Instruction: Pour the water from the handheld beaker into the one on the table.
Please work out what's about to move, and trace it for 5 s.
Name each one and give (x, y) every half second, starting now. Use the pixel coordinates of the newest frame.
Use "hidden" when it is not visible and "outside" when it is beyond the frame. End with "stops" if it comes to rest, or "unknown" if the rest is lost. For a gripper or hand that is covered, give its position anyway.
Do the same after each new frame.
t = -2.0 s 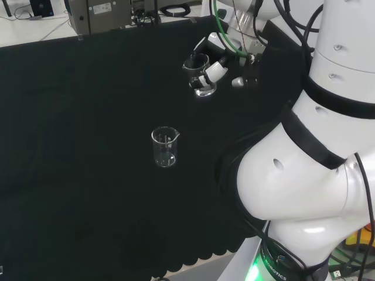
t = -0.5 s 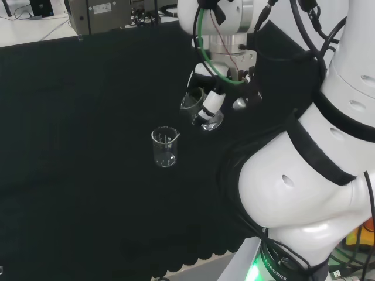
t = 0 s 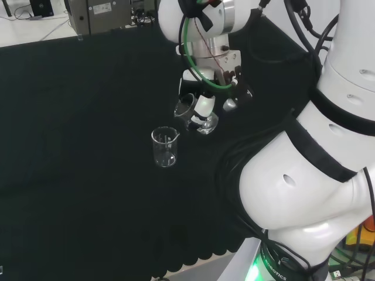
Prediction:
clear glass beaker: (196, 114) (193, 118) (195, 122) (193, 122) (192, 123) (190, 123) (188, 123) stops
robot's hand: (185, 121) (182, 125) (186, 131) (185, 132) (184, 132) stops

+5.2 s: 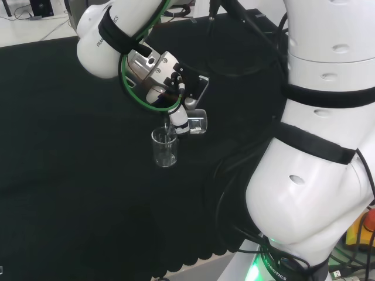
clear glass beaker: (186, 122) (185, 122) (183, 121) (185, 121) (186, 120) (186, 119) (185, 118) (184, 118) (182, 116) (183, 113) (187, 108)
robot's hand: (180, 131) (179, 132) (179, 130) (181, 130) (182, 129) (182, 127) (182, 127) (181, 127) (178, 126) (176, 122) (180, 116)

